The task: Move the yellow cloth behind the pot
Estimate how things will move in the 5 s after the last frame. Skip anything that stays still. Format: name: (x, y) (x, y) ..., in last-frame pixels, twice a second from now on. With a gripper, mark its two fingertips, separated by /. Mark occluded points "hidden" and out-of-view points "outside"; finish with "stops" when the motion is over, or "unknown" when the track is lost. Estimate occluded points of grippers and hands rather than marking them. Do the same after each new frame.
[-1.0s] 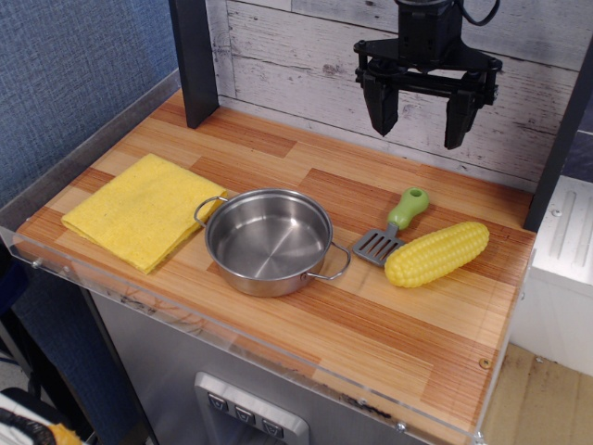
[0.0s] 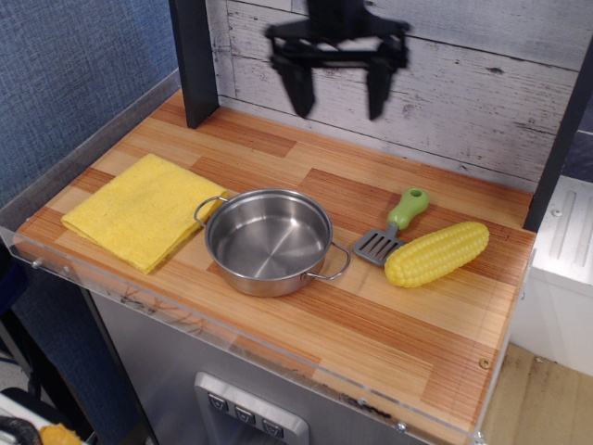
yellow cloth: (145, 210) (145, 210) (145, 210) (145, 210) (145, 210) (148, 208) (170, 188) (219, 174) (279, 167) (298, 175) (317, 184)
steel pot: (270, 242) (270, 242) (270, 242) (270, 242) (270, 242) (270, 242) (270, 242) (271, 243) (273, 246) (273, 255) (272, 263)
black gripper: (303, 117)/(373, 119) (212, 118)/(285, 109) (145, 151)/(216, 140) (144, 184)/(207, 171) (140, 205)/(200, 194) (141, 209)/(199, 200) (163, 190)/(220, 181) (213, 177)/(268, 171) (272, 170)/(327, 170) (290, 177)/(345, 180) (308, 184)/(363, 190)

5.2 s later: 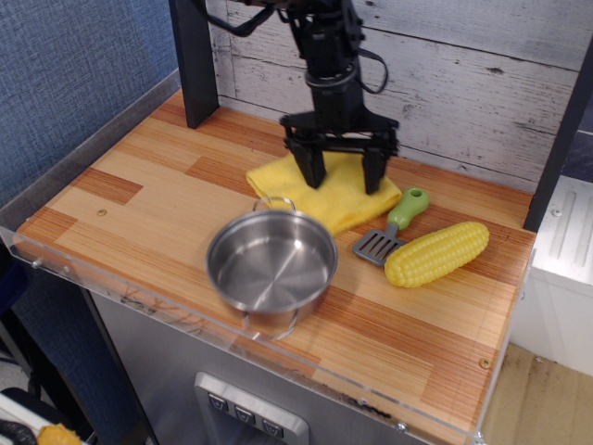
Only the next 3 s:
yellow cloth: (324, 187) (335, 197) stops
black gripper: (315, 187)/(371, 194) (325, 129)/(389, 130) (318, 68)/(388, 65) (314, 47)/(388, 44) stops

